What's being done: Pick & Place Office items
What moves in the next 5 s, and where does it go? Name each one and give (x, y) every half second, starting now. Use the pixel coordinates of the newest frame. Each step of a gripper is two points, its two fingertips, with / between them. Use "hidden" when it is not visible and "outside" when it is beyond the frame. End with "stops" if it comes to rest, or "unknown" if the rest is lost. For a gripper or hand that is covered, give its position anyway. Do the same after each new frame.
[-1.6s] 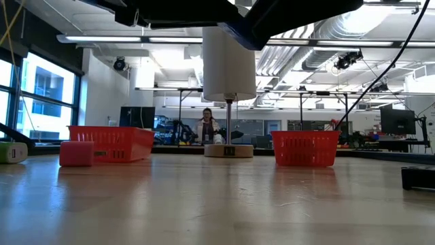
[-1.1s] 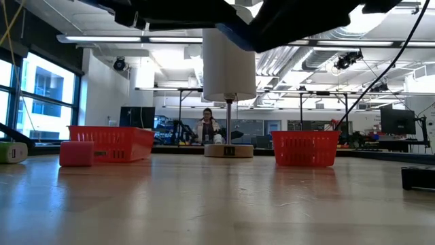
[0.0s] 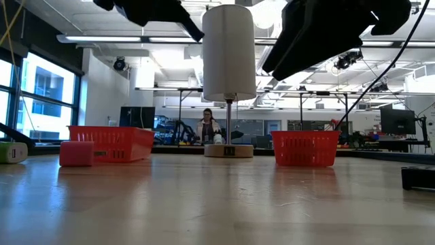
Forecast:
robot's left gripper: (176, 11)/(187, 17) (183, 20)/(192, 30) (169, 46)/(176, 57) (136, 37)/(145, 42) (129, 46)/(138, 49) (124, 49)/(133, 52) (119, 61)/(127, 64) (114, 67)/(122, 68) (116, 74)/(123, 73) (120, 82)/(126, 84) (120, 84)/(127, 85)
robot's right gripper: (275, 77)/(266, 71) (275, 77)/(267, 71) (284, 83)/(273, 78) (280, 85)/(271, 79) (277, 85)/(269, 80) (281, 86)/(271, 82) (281, 86)/(272, 83) (285, 86)/(273, 85) (283, 84)/(272, 83) (282, 84)/(271, 83) (277, 84)/(267, 82)

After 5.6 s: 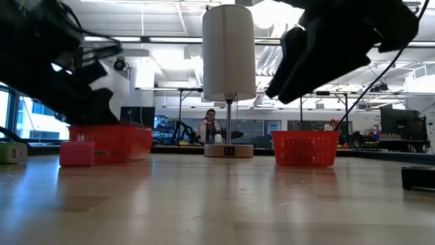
robot's left gripper: (118, 129)/(124, 129) (119, 133)/(126, 133) (129, 124)/(137, 124) (147, 102)/(154, 103) (113, 103)/(108, 97) (64, 111)/(48, 107) (43, 114)/(29, 110) (44, 115)/(17, 112) (44, 115)/(14, 113) (35, 114)/outside (32, 124)/outside

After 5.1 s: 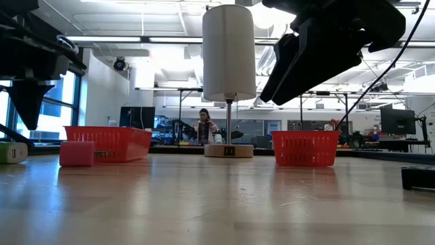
green and white USB charger: (12, 152) (12, 152) (11, 153) (8, 153) (6, 153) (64, 107) (128, 59) (198, 19) (209, 44) (217, 51) (223, 56)
robot's left gripper: (31, 126)/outside (22, 139)/outside (13, 150)/outside (3, 155)/outside outside (45, 113)/(36, 112) (133, 78)/(126, 73) (215, 23)/outside (213, 65)/(212, 35) (222, 80)/(223, 52) (228, 74)/(228, 45)
robot's right gripper: (274, 101)/(264, 100) (272, 99)/(262, 98) (270, 98)/(261, 97) (270, 98)/(261, 97) (270, 98)/(261, 97) (265, 94)/(256, 100) (264, 110)/(250, 120) (257, 94)/(235, 100) (259, 53)/(244, 48) (247, 41)/(226, 37) (237, 59)/(215, 52)

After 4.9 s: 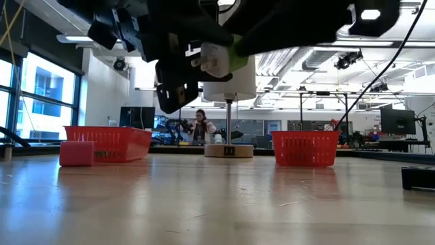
green and white USB charger: (223, 56) (222, 56) (222, 55) (224, 59) (228, 65) (272, 104) (316, 127) (363, 127) (394, 112) (357, 99) (344, 94)
robot's left gripper: (228, 75)/(229, 47) (228, 76)/(229, 47) (227, 75)/(227, 45) (228, 76)/(229, 47) (231, 87)/(233, 40) (237, 94)/(241, 54) (232, 99)/(236, 60) (232, 98)/(235, 59) (232, 98)/(235, 58) (225, 103)/(226, 62) (222, 103)/(222, 63)
robot's right gripper: (238, 50)/(217, 44) (234, 67)/(212, 60) (228, 65)/(216, 61) (229, 66)/(217, 62) (236, 74)/(224, 71) (277, 117)/(266, 117) (324, 135)/(318, 133) (379, 142)/(372, 137) (404, 112)/(401, 104) (355, 101)/(355, 93) (347, 100)/(345, 92)

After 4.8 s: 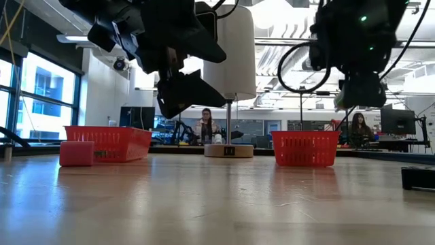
green and white USB charger: (344, 99) (345, 87) (342, 100) (322, 114) (317, 116) (313, 119) (309, 121) (310, 127) (311, 132) (312, 148) (310, 155)
robot's left gripper: (222, 103)/(222, 62) (222, 104)/(221, 63) (226, 107)/(227, 70) (225, 106)/(225, 68) (223, 104)/(223, 66) stops
robot's right gripper: (348, 101)/(347, 93) (347, 90)/(347, 82) (346, 103)/(347, 99) (325, 116)/(326, 113) (319, 126)/(321, 123) (312, 124)/(314, 122) (312, 125)/(314, 122) (309, 123)/(311, 122) (307, 126)/(308, 125) (304, 153)/(305, 148) (298, 148)/(301, 142)

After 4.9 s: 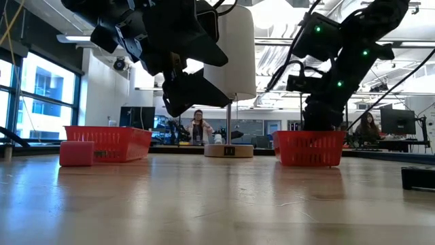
robot's left gripper: (225, 103)/(223, 65) (225, 103)/(223, 65) (227, 105)/(227, 70) (227, 104)/(227, 69) (228, 105)/(228, 70) (228, 104)/(228, 69) (228, 104)/(228, 69) (228, 104)/(228, 69) (228, 104)/(228, 69) (234, 100)/(237, 66) (250, 69)/(252, 32)
robot's right gripper: (298, 148)/(301, 143) (293, 126)/(295, 123) (303, 91)/(302, 89) (322, 72)/(317, 74) (352, 55)/(340, 64) (368, 34)/(353, 50) (418, 58)/(391, 76) outside outside outside outside

